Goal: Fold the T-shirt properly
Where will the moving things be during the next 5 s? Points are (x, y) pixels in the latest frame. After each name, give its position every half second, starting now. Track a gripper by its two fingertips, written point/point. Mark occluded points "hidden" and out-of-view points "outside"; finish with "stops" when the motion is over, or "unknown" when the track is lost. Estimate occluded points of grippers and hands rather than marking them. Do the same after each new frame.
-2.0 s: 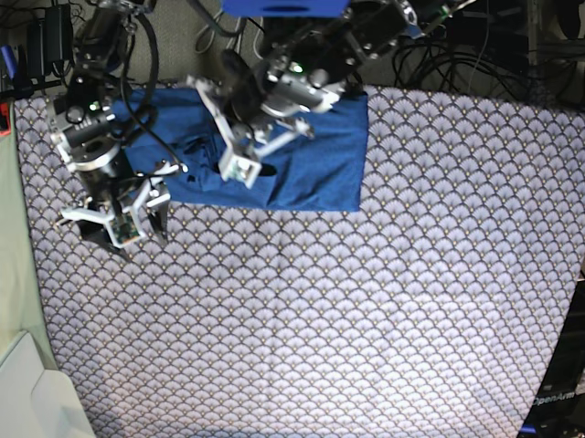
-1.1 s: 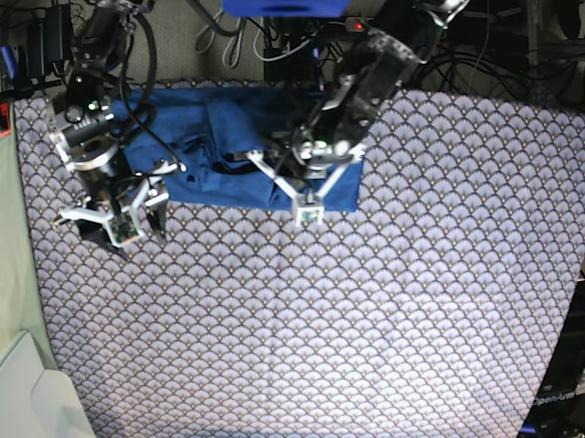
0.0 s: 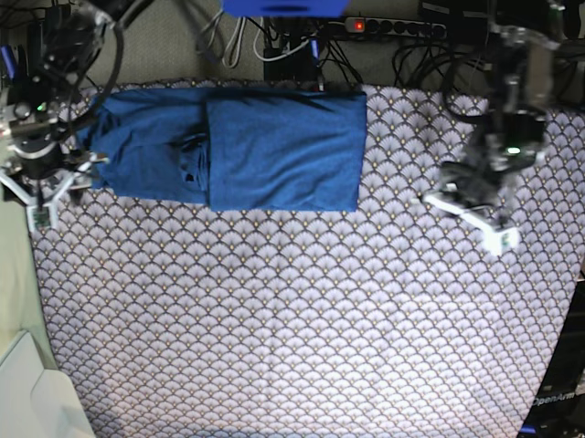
blue T-shirt: (232, 148) (232, 148) (232, 148) (232, 148) (232, 148) (232, 148) (232, 148) (236, 149) (239, 149) (253, 150) (270, 151)
robot's left gripper: (447, 213)/(447, 213) (497, 195)/(455, 206) (494, 194)/(452, 206) (491, 189)/(448, 200) (491, 188)/(448, 200) (491, 188)/(448, 199) (490, 186)/(448, 197) (490, 185)/(448, 197) (540, 186)/(502, 206) outside/(560, 214) outside/(559, 221)
robot's right gripper: (75, 201)/(39, 206) (81, 157)/(40, 155) (106, 149)/(66, 148) (106, 154)/(68, 152) (114, 144)/(77, 143) (115, 144)/(78, 142) (110, 141)/(83, 138) (118, 144)/(114, 144) (121, 168)/(117, 169) (149, 173)/(145, 174) (227, 186)/(223, 188)

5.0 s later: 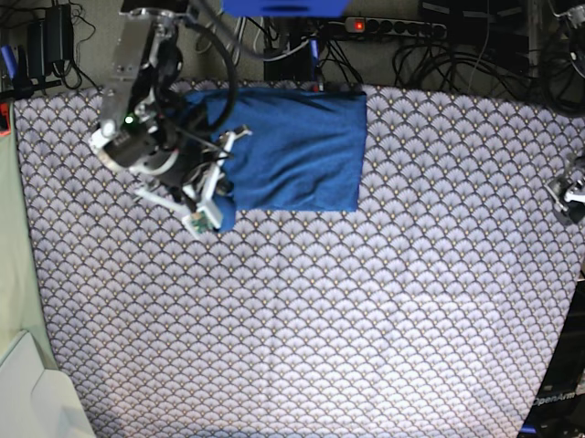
blue T-shirt: (270, 151) (279, 152) (282, 151) (287, 151) (290, 151) (293, 151) stops
robot's left gripper: outside/(559, 221) outside/(561, 228) outside/(572, 234) outside outside outside outside outside outside outside outside
robot's right gripper: (227, 186)/(223, 188) (262, 209)/(258, 209) (299, 181)/(295, 181) (331, 169)/(327, 170) (354, 176)/(350, 177) (361, 171)/(357, 172) (406, 154)/(380, 165) (313, 222)/(305, 225) (306, 179)/(304, 180) (328, 121)/(327, 122) (334, 138)/(333, 138)

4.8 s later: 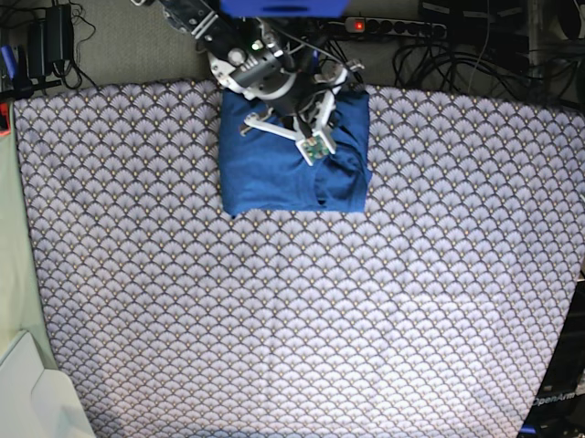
blue T-shirt: (294, 151) (295, 150) (296, 150) (296, 150) (309, 144) (323, 138) (325, 137) (324, 137) (324, 137) (320, 138) (315, 140)
robot's left gripper: outside outside outside outside outside outside outside/(556, 200) (431, 139)/(392, 154) (392, 142)/(350, 153) (390, 145)/(353, 156) (354, 152)/(343, 153)
robot's right gripper: (333, 124)/(332, 125) (326, 142)/(324, 143) (365, 90)/(363, 91) (354, 126)/(352, 127) (327, 128)/(326, 129) (364, 98)/(363, 99) (359, 147)/(358, 148) (282, 182)/(280, 183) (272, 188)/(271, 189) (255, 204)/(253, 205) (226, 220)/(224, 220)

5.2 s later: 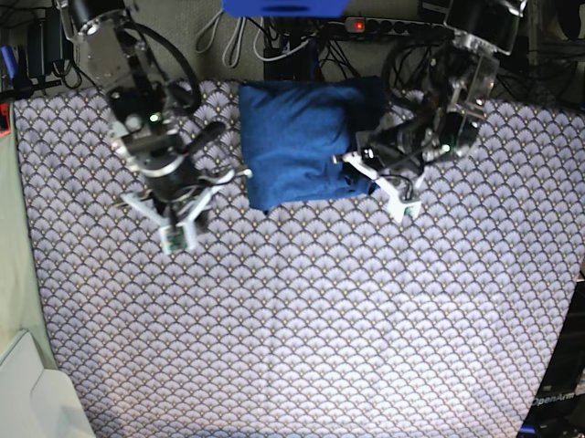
blue T-shirt: (313, 141) (289, 156) (250, 187) (242, 197) (241, 202) (240, 206) (240, 206) (240, 206) (241, 204) (243, 199) (244, 198)
robot's left gripper: (352, 155)/(345, 155) (318, 197)/(311, 195) (235, 237)/(230, 232) (205, 227)/(202, 220) (230, 276)/(212, 253) (227, 270)/(213, 241) (252, 302)/(231, 275) (476, 285)/(443, 279) (542, 185)/(533, 184) (561, 162)/(553, 162) (562, 164)/(553, 164)
robot's right gripper: (202, 231)/(200, 231) (77, 246)/(75, 246) outside outside outside outside outside (83, 185)/(82, 186) (224, 194)/(223, 195) (282, 149)/(281, 149) (262, 180)/(261, 181)

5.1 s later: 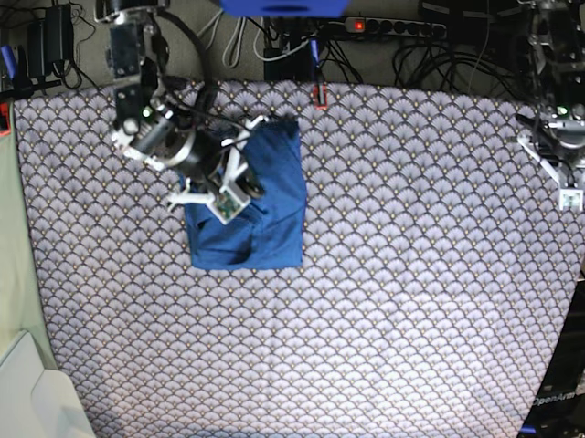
robot's left gripper: (561, 164)/(553, 164) (562, 159)/(553, 158) (562, 159)/(553, 158) (571, 152)/(562, 151) (542, 127)/(534, 126) (506, 62)/(506, 62) outside outside outside (408, 14)/(407, 14) (397, 13)/(397, 13)
robot's right gripper: (261, 193)/(260, 194) (261, 228)/(260, 229) (263, 242)/(262, 243) (242, 277)/(241, 278) (124, 201)/(122, 202) (44, 87)/(42, 88) (91, 1)/(90, 1) outside outside outside (158, 1)/(156, 1)

